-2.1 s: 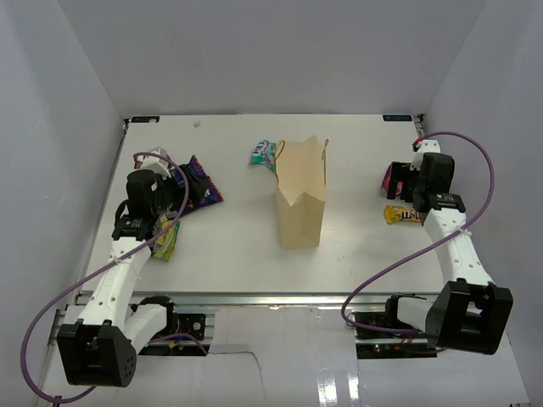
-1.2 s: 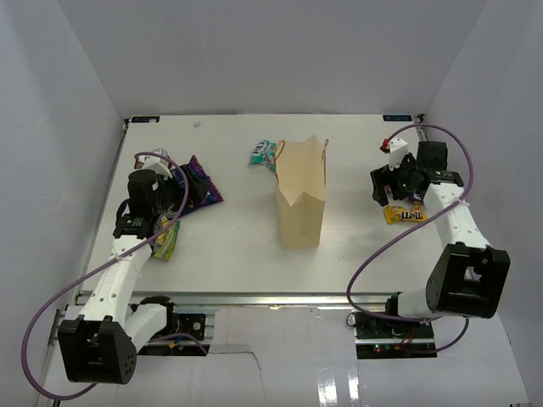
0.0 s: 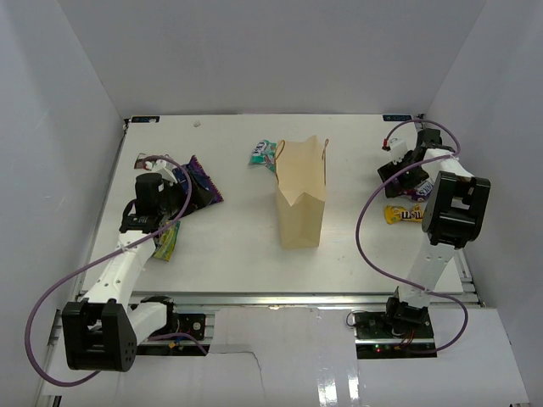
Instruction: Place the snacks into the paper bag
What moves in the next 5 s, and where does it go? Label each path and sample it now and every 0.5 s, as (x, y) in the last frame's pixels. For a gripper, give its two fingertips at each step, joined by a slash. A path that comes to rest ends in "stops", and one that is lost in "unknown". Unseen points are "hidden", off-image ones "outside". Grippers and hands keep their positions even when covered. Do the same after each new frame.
purple and pink candy pouch: (409, 186) (410, 185) (395, 177) (371, 137) (343, 83) (298, 119) (304, 147) (297, 176) (288, 208) stops
robot's left gripper: (192, 203)/(213, 195) (195, 205)/(215, 196) (194, 202)/(214, 193) (192, 201)/(213, 192) (191, 198)/(212, 190) (188, 198)/(210, 189) (189, 199)/(210, 190) (188, 199)/(209, 190) (181, 203)/(202, 190) (162, 193)/(179, 173) (171, 189)/(179, 170)
robot's right gripper: (388, 197)/(408, 185) (399, 186)/(401, 184) (386, 181)/(386, 180) (378, 148)/(378, 148) (344, 70)/(344, 70) (300, 112)/(300, 112) (309, 132)/(309, 132) (301, 148)/(309, 144) (293, 154)/(306, 136) (328, 152)/(349, 126) (343, 170)/(364, 152)

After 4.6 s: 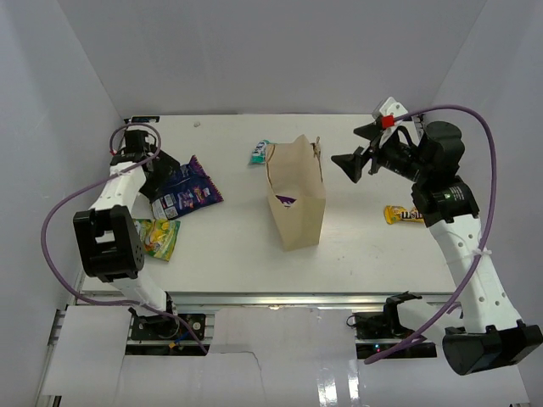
large dark blue snack bag: (184, 190) (183, 191) (183, 182) (186, 159) (195, 115) (259, 91) (271, 89) (265, 94) (263, 104) (274, 118) (282, 132)
robot's left gripper: (163, 193)/(178, 172) (172, 192)/(179, 174) (178, 187)/(178, 187) (180, 146)/(180, 146) (188, 103)/(188, 103) (258, 81)/(258, 81) (271, 84)/(271, 84) (262, 88)/(262, 88) (269, 97)/(269, 97) (275, 110)/(275, 110) (289, 135)/(289, 135)
robot's right gripper: (332, 155)/(354, 131) (343, 172)/(364, 153) (347, 175)/(368, 157) (347, 175)/(368, 158) (349, 175)/(370, 157) (350, 174)/(372, 157) (354, 174)/(377, 157) (353, 172)/(375, 156) (323, 165)/(341, 149) (312, 164)/(319, 159) (316, 161)/(318, 159)

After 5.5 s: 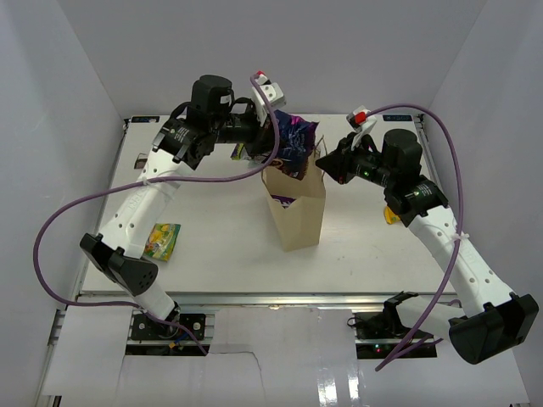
large dark blue snack bag: (278, 144) (280, 157) (283, 175) (287, 189) stops
yellow M&M's packet: (406, 215) (406, 215) (406, 215) (406, 215) (406, 215) (406, 215) (405, 215) (404, 216) (400, 208) (386, 180) (342, 115)
robot's left gripper: (286, 143)/(286, 143) (290, 150)/(290, 150) (287, 162)/(288, 164) (289, 144)/(292, 160) (215, 109)/(248, 120) (189, 161)/(213, 148) (195, 199)/(216, 183) (193, 208)/(213, 192) stops
robot's right gripper: (316, 161)/(317, 160) (319, 158)/(319, 158) (320, 157)/(320, 157) (320, 157)/(321, 157) (324, 165)/(346, 145) (364, 177)/(390, 166) (391, 223)/(402, 201) (402, 214)/(404, 199) (396, 215)/(396, 215) (388, 183)/(388, 182) (347, 113)/(347, 112)

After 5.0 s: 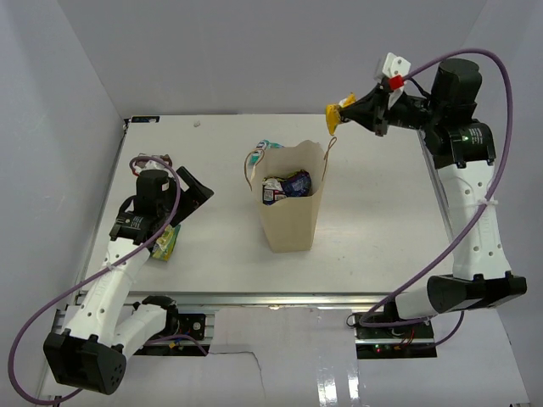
yellow M&M's packet: (339, 112) (312, 138) (293, 170) (281, 190) stops
green and yellow candy pouch: (151, 240) (151, 240) (151, 240) (151, 239) (152, 236) (171, 154) (226, 85) (290, 116) (295, 150) (303, 192) (303, 192)
robot's left gripper: (190, 209)/(211, 192) (184, 216)/(204, 197) (167, 233)/(182, 208) (150, 250)/(159, 228) (157, 236)/(157, 236) (173, 166)/(173, 166) (236, 84)/(236, 84) (291, 137)/(291, 137) (287, 157)/(290, 156) (282, 133)/(297, 133) (211, 144)/(239, 142)
robot's right gripper: (341, 110)/(341, 110) (289, 143)/(290, 141) (290, 153)/(296, 128) (351, 133)/(369, 114) (365, 142)/(383, 126) (368, 144)/(386, 129) (369, 147)/(388, 133) (372, 151)/(391, 138) (371, 155)/(390, 142) (352, 153)/(371, 145) (310, 152)/(329, 153)

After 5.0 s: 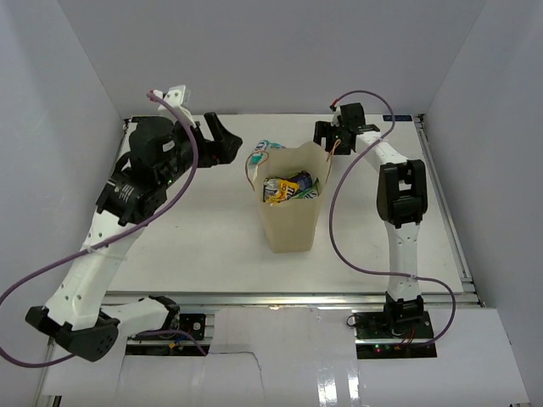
teal candy pouch: (270, 157) (270, 157) (270, 157) (270, 157) (270, 157) (270, 157) (250, 150) (241, 125) (279, 136) (296, 170) (288, 184)
brown and purple candy packet: hidden hidden (371, 120) (315, 120) (290, 165) (291, 178) stops
robot's left gripper: (213, 141)/(241, 139) (206, 166)/(234, 160) (202, 188)/(225, 180) (215, 186)/(236, 179) (227, 164)/(247, 159) (253, 150)/(269, 148) (250, 155)/(253, 155) (212, 99)/(215, 99) (274, 123)/(277, 125) (285, 138)/(298, 146) (213, 111)/(238, 109)
robot's right gripper: (311, 152)/(331, 153) (316, 152)/(316, 152) (368, 119)/(368, 118) (295, 122)/(296, 120) (290, 164)/(296, 145) (323, 138)/(337, 115) (348, 130)/(365, 112) (350, 146)/(366, 131) (353, 152)/(369, 137) (361, 159)/(379, 145) (361, 168)/(378, 155)

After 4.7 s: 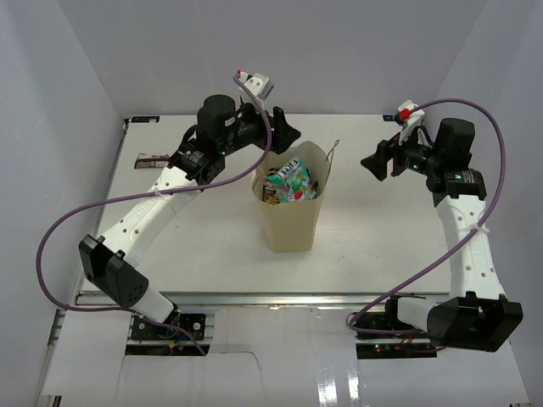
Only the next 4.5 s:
brown and purple candy packet: (154, 161) hidden (154, 161) (154, 161) (154, 161) (182, 138) (234, 124) (284, 128) (309, 156) (309, 179)
robot's left gripper: (278, 121)/(299, 132) (167, 164)/(184, 148) (154, 176)/(159, 154) (148, 169)/(150, 152) (152, 165)/(152, 164) (178, 138)/(179, 137) (236, 111)/(236, 111) (287, 128)/(287, 128) (304, 138)/(311, 139) (245, 129)/(271, 136)
robot's right gripper: (362, 161)/(379, 147) (360, 174)/(377, 162) (361, 179)/(377, 168) (364, 180)/(381, 170) (365, 178)/(382, 168) (363, 184)/(379, 173) (363, 185)/(379, 173) (363, 186)/(380, 174) (364, 186)/(381, 174) (377, 176)/(404, 170)

